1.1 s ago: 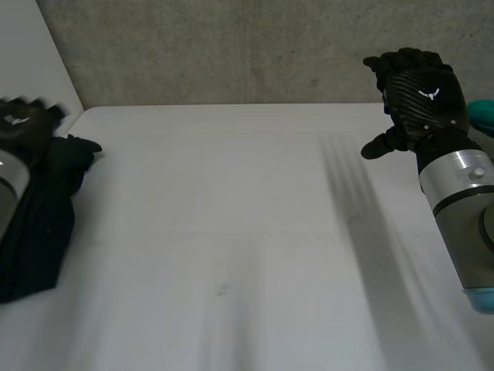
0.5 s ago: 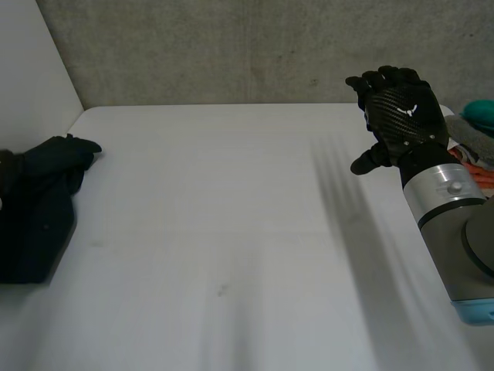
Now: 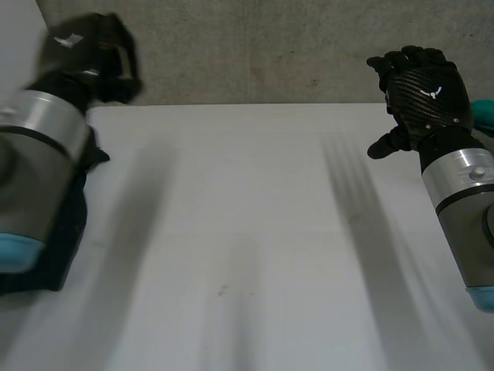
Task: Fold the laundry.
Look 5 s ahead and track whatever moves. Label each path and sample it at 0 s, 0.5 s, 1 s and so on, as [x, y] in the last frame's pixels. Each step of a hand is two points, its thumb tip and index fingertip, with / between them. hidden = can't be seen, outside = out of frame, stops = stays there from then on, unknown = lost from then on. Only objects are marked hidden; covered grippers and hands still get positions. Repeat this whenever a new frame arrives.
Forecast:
dark navy garment: [38, 216] [38, 216] [37, 165] [225, 192] [233, 232] [231, 226] [239, 195] [236, 184] [220, 197] [216, 195] [247, 182]
left robot hand: [137, 87]/[136, 71] [51, 176]/[62, 148] [17, 108]/[23, 83] [184, 156]/[185, 118] [183, 207]/[185, 136] [183, 188]/[190, 170] [160, 160]/[167, 136] [144, 169]/[150, 136] [131, 214]/[138, 162] [113, 193]/[122, 145] [146, 206]/[150, 184]
right robot hand: [370, 155]/[367, 61] [360, 185]/[349, 105] [360, 189]/[348, 109] [370, 188]/[358, 109] [350, 228]/[329, 164] [310, 223]/[300, 185] [323, 160]/[313, 96] [321, 164]/[314, 87] [299, 243]/[298, 175] [296, 212]/[291, 172] [323, 141]/[316, 115]

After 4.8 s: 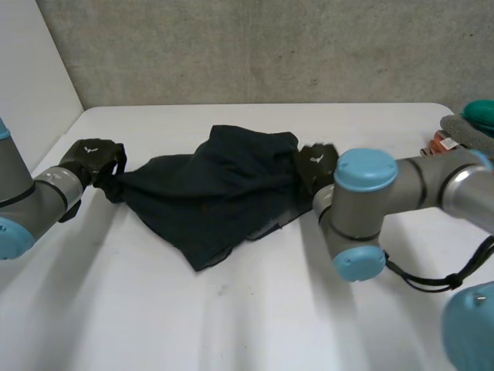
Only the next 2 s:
dark navy garment: [218, 192] [275, 178] [276, 202] [273, 192] [259, 140]
left robot hand: [117, 195]/[121, 175] [172, 224]/[179, 189] [165, 259]/[181, 183] [165, 253]/[176, 202] [123, 122]/[137, 90]
right robot hand: [301, 189]/[296, 162] [346, 102]/[338, 68] [345, 167]/[339, 97] [326, 255]/[318, 197] [372, 114]/[358, 79]

